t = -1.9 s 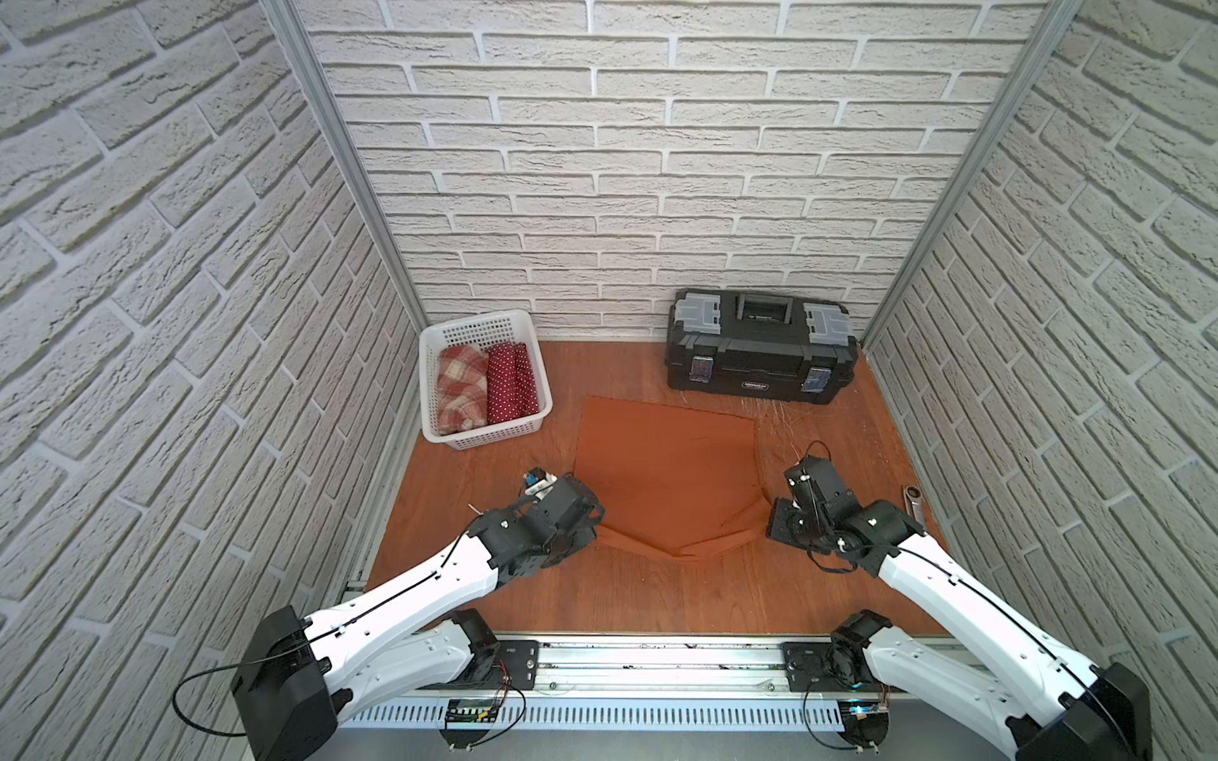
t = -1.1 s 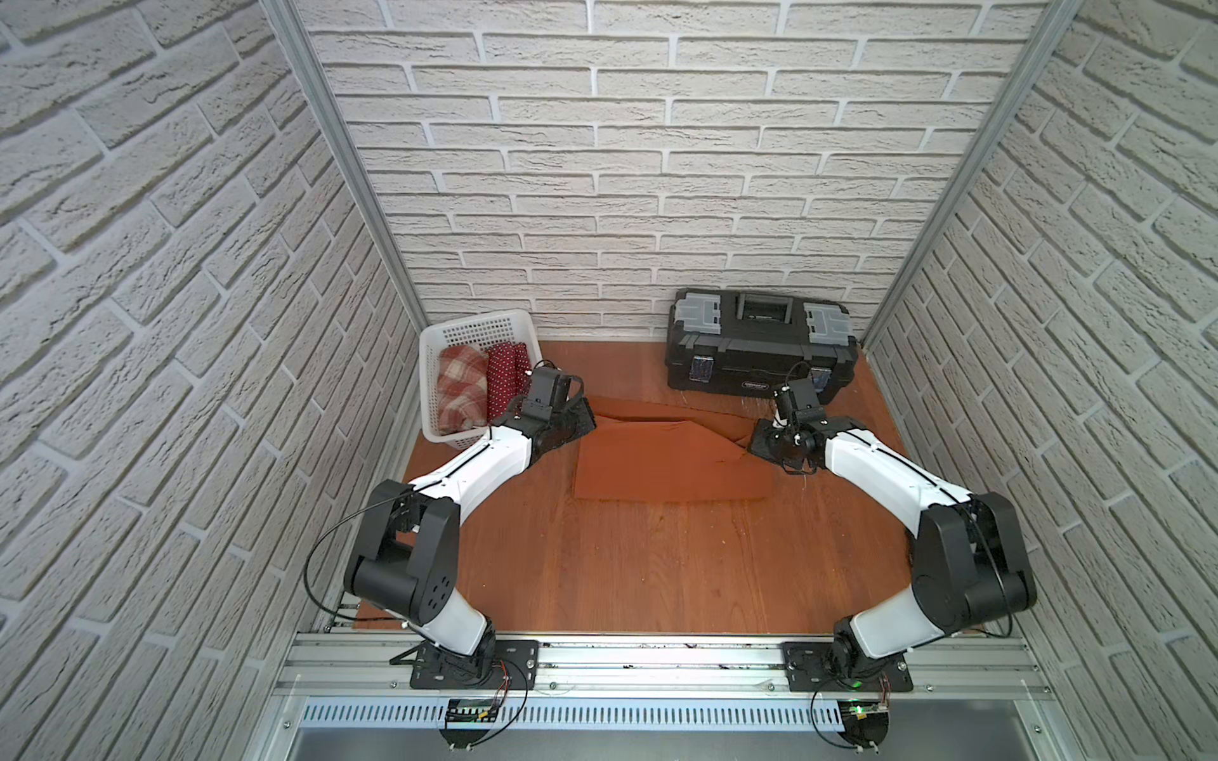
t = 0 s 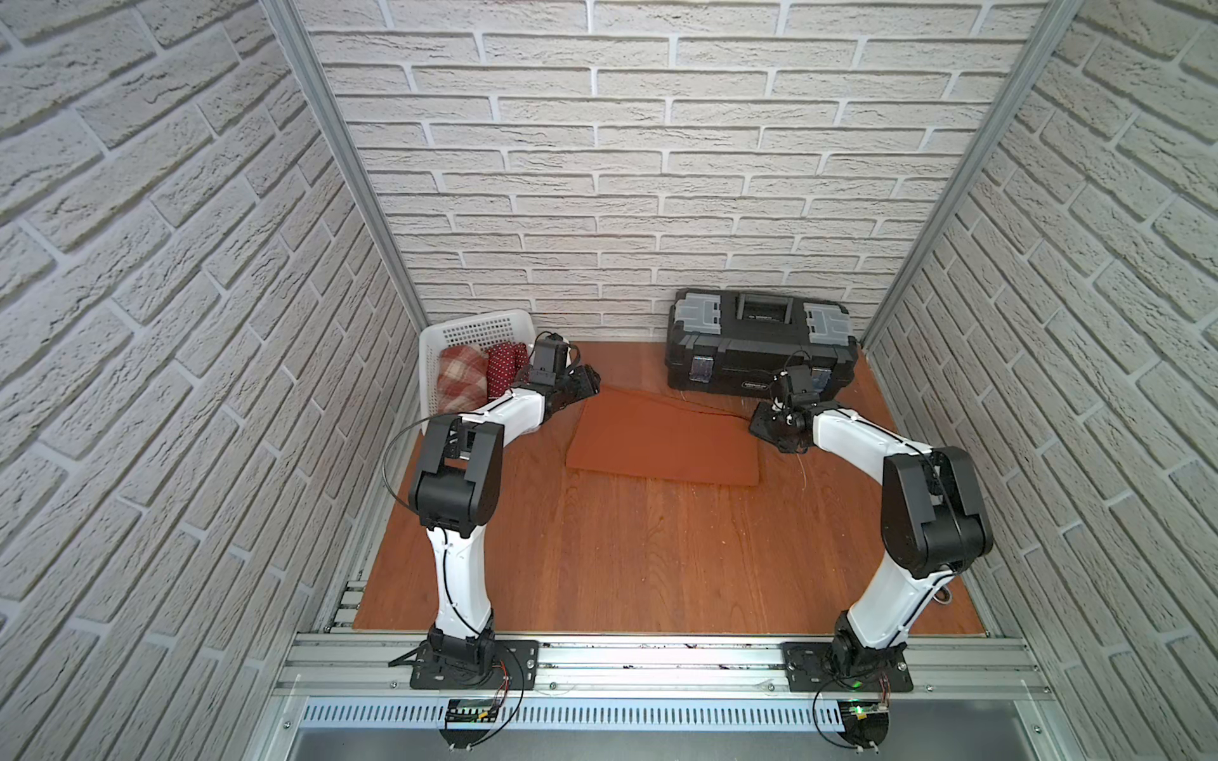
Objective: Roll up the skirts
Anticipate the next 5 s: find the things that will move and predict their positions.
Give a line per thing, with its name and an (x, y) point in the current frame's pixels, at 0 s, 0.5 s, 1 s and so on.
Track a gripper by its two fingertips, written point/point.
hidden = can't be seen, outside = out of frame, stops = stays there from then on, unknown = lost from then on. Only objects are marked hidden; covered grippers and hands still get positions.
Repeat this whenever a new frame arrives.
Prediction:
orange skirt: (664, 439) (664, 439) (672, 443) (663, 492) (645, 531) (645, 531) (645, 531) (655, 517) (657, 487) stops
robot's left gripper: (580, 384)/(600, 377) (625, 409)/(626, 409) (624, 453)/(624, 453) (615, 459)/(615, 459) (653, 444)/(654, 443) (634, 437)/(635, 436) (637, 532)/(638, 531) (634, 514)/(635, 514) (632, 459)/(632, 459) (586, 513)/(605, 506) (560, 562)/(586, 550)
robot's right gripper: (750, 424)/(765, 432) (728, 414)/(729, 415) (732, 443)/(732, 443) (691, 538)/(691, 538) (656, 566)/(657, 566) (704, 511)/(705, 511) (675, 457)/(676, 456) (708, 464)/(709, 465) (741, 495)/(741, 495) (748, 488)/(764, 492) (752, 483)/(769, 488)

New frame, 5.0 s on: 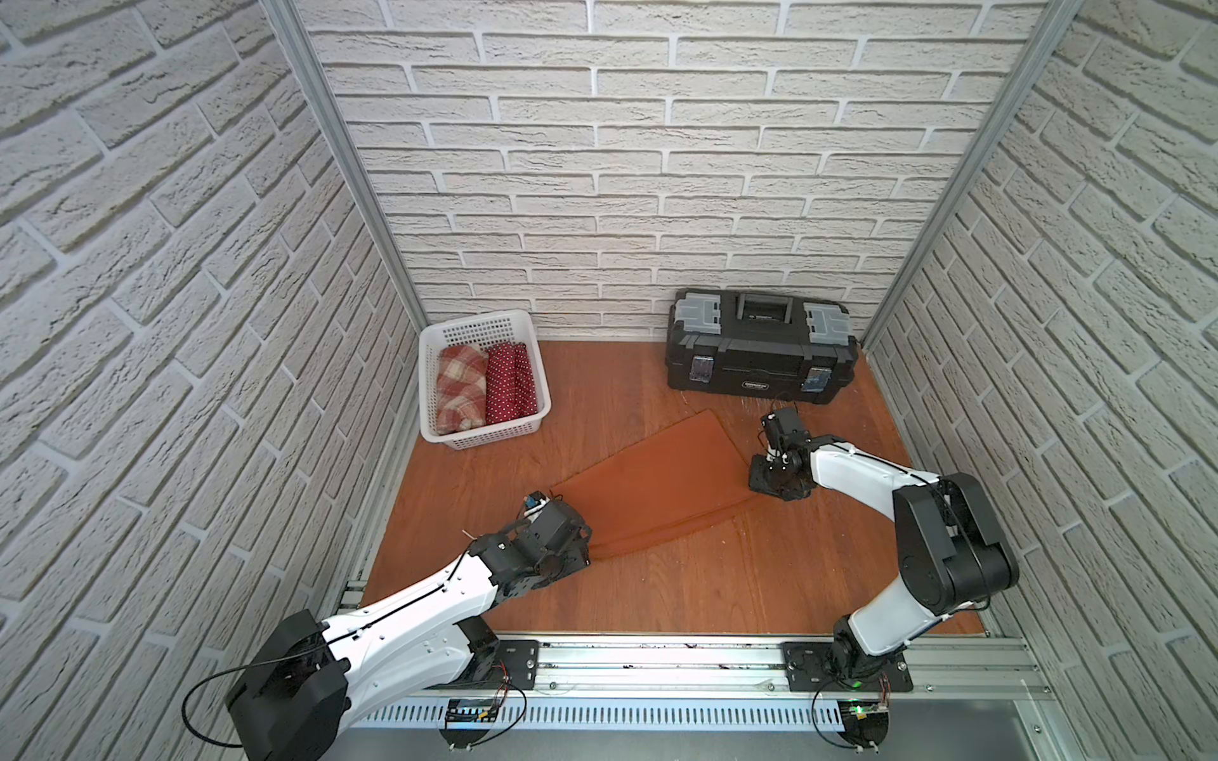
robot's left gripper: (560, 560)/(586, 548) (572, 539)/(592, 527) (568, 546)/(587, 536) (580, 536)/(586, 533) (578, 534)/(585, 531) (583, 531)/(585, 530) (586, 520)/(588, 519) (591, 528)/(593, 528) (577, 555)/(584, 551) (562, 528)/(571, 522) (584, 479)/(585, 478)
robot's right gripper: (752, 483)/(768, 488) (755, 484)/(764, 487) (759, 484)/(761, 485) (760, 485)/(761, 485) (760, 482)/(762, 483) (757, 482)/(766, 484) (761, 478)/(762, 478) (774, 482)/(775, 483) (771, 524)/(784, 528) (767, 507)/(767, 507) (743, 512)/(744, 512)

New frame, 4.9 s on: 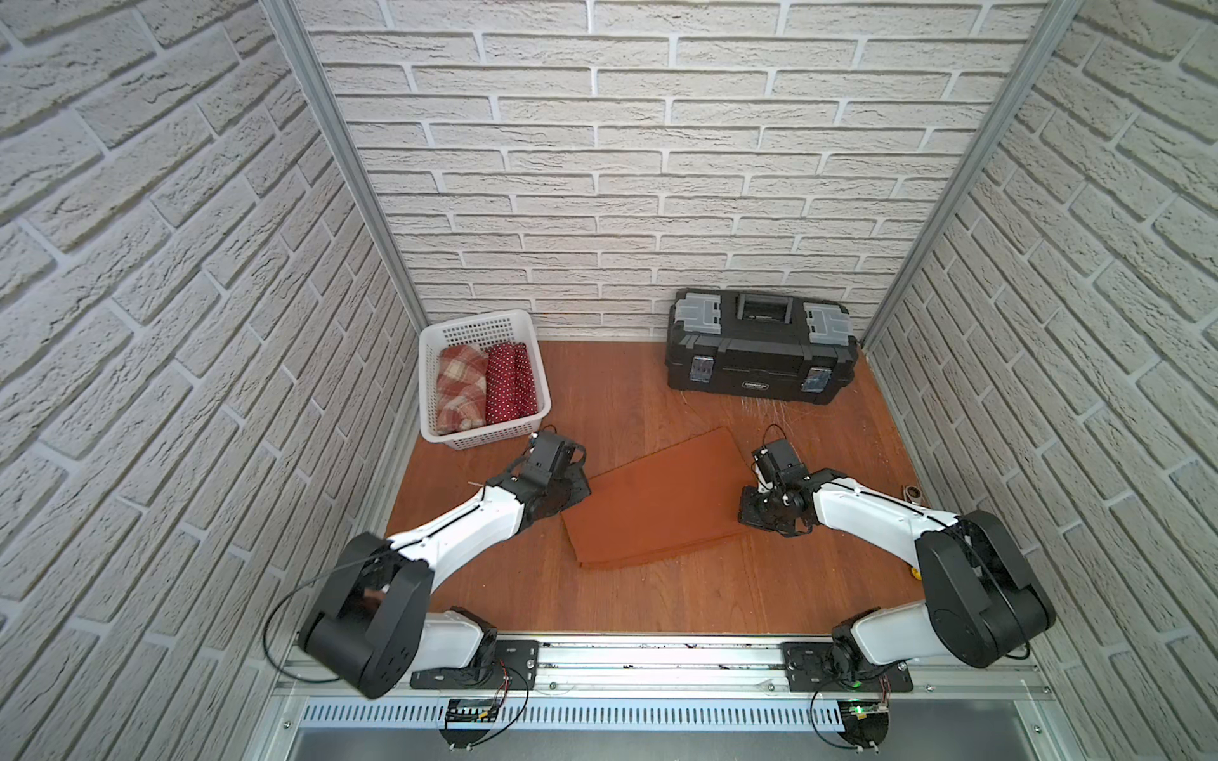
robot's left gripper: (577, 487)/(577, 486) (584, 498)/(585, 498) (622, 529)/(623, 528) (649, 534)/(650, 534) (575, 532)/(597, 521) (589, 553)/(609, 544) (605, 561)/(613, 558) (614, 535)/(618, 533) (617, 537)/(621, 535) (611, 543)/(615, 541) (605, 532)/(609, 530)
robot's right gripper: (745, 518)/(745, 518) (741, 498)/(742, 499) (749, 484)/(750, 484) (755, 464)/(755, 464) (741, 489)/(743, 489) (729, 513)/(732, 513) (718, 500)/(719, 500) (700, 520)/(718, 514) (646, 613)/(672, 567) (608, 596)/(643, 556) (619, 571)/(643, 551)

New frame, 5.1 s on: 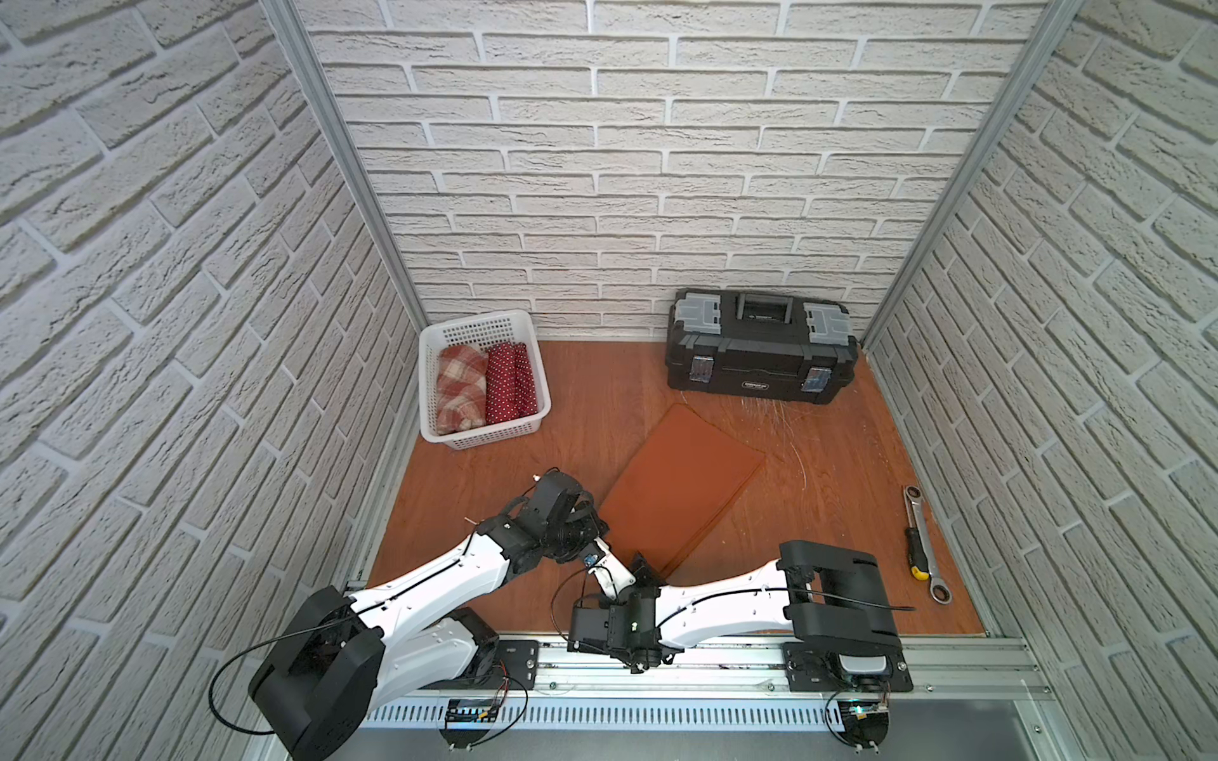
orange skirt: (676, 497) (666, 497) (654, 504) (653, 522) (653, 523) (653, 518) (657, 509) (660, 499) (659, 497) (650, 500) (647, 502)
robot's left gripper: (605, 533)/(608, 530) (598, 539)/(602, 537) (587, 566)/(597, 558) (582, 573)/(602, 560) (585, 602)/(604, 591) (598, 581)/(601, 580) (607, 560)/(611, 557) (616, 557)/(619, 554) (612, 559)/(616, 555) (605, 567)/(609, 564) (566, 569)/(590, 536)
robot's right gripper: (623, 568)/(640, 553) (641, 561)/(642, 560) (638, 571)/(649, 557) (650, 613)/(663, 585) (648, 607)/(660, 581) (651, 604)/(664, 576) (654, 625)/(673, 573) (630, 616)/(653, 566) (623, 591)/(651, 550) (633, 575)/(646, 557) (629, 582)/(630, 578)

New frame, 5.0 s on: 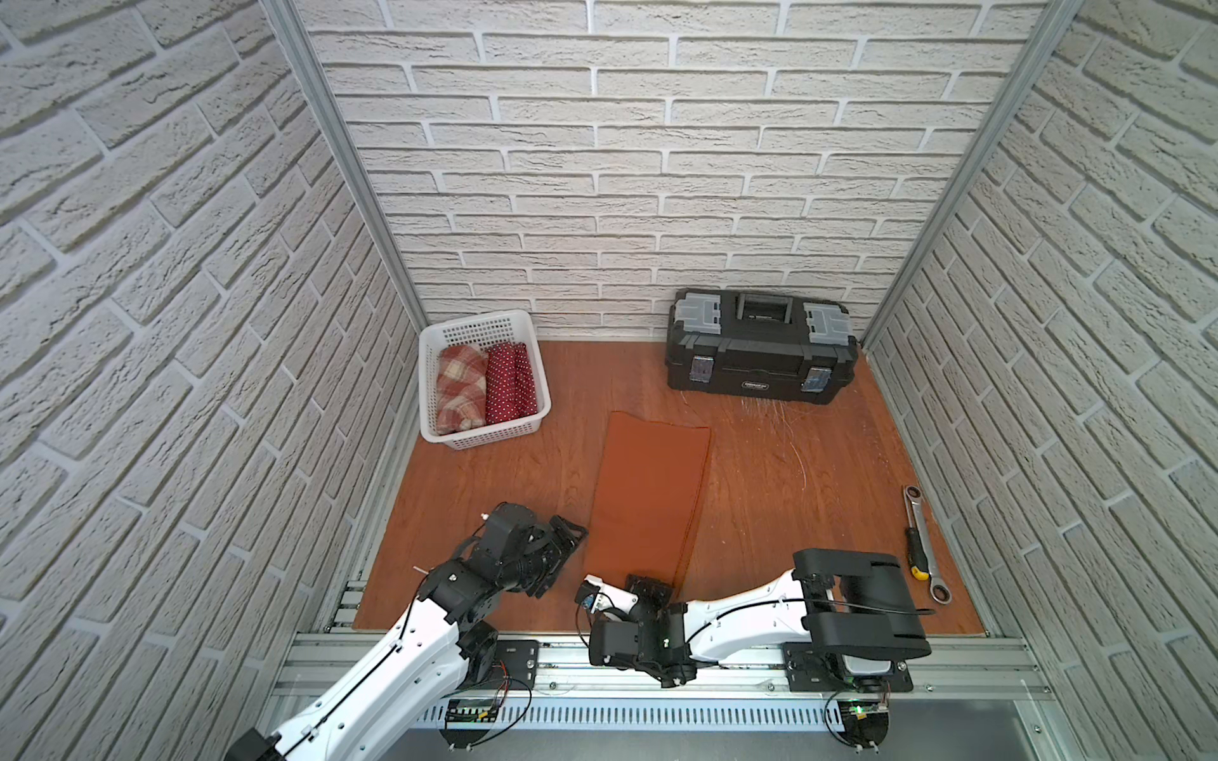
robot's left gripper: (562, 566)/(586, 533) (539, 550)/(563, 520) (549, 545)/(565, 529) (576, 551)/(577, 551) (597, 547)/(598, 547) (595, 565)/(596, 564) (600, 568)/(601, 568) (599, 539)/(600, 539) stops
robot's right gripper: (628, 583)/(630, 579) (617, 596)/(619, 592) (610, 577)/(611, 574) (622, 565)/(623, 564) (622, 570)/(623, 569) (621, 569)/(622, 569) (621, 570)/(622, 569) (621, 570)/(622, 569) (622, 570)/(626, 568) (640, 557)/(647, 550) (627, 586)/(627, 586)

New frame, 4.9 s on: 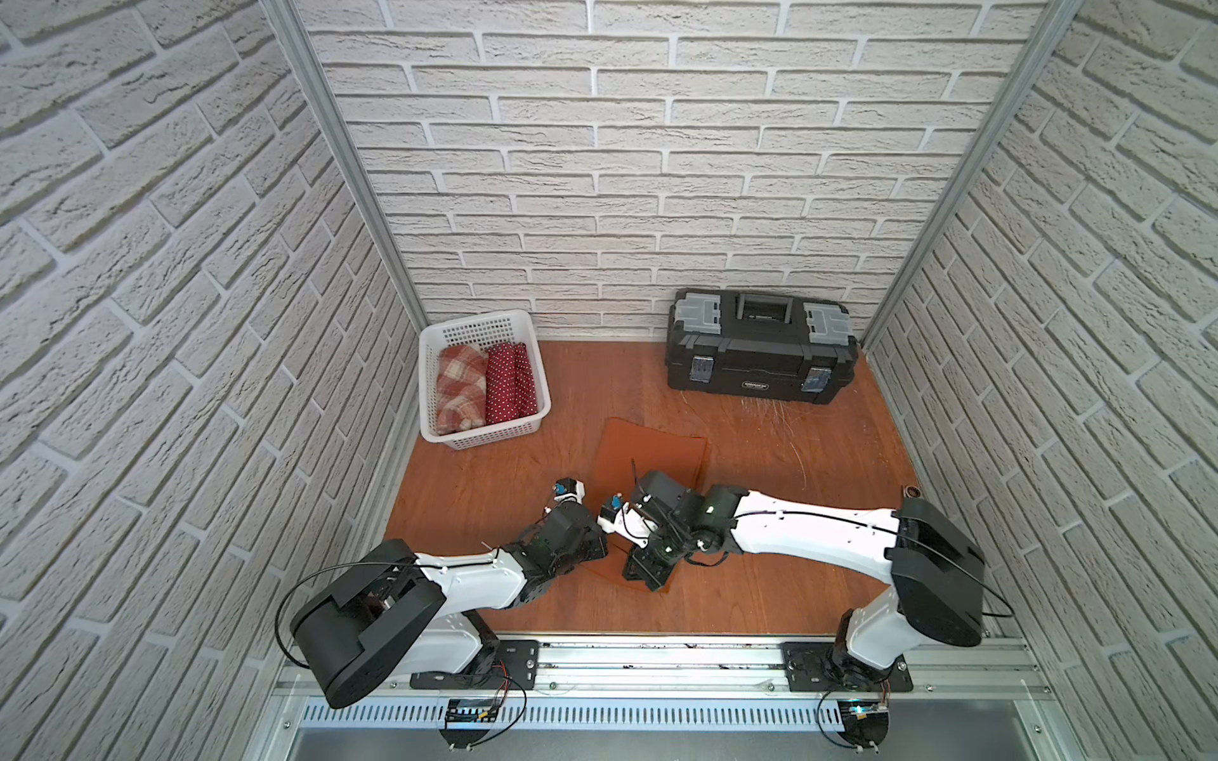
robot's left gripper: (602, 529)/(603, 529) (598, 531)/(599, 531) (590, 532)/(595, 531) (548, 532)/(586, 520) (540, 565)/(563, 558) (547, 568)/(573, 560) (558, 550)/(580, 542) (575, 540)/(579, 539) stops
robot's right gripper: (626, 576)/(626, 576) (629, 576)/(629, 575) (632, 568)/(632, 568) (627, 568)/(627, 568) (627, 568)/(627, 568) (627, 568)/(627, 568) (627, 569)/(628, 568) (629, 569)/(630, 569) (650, 592)/(666, 562) (627, 608)/(639, 570) (613, 582)/(626, 549)

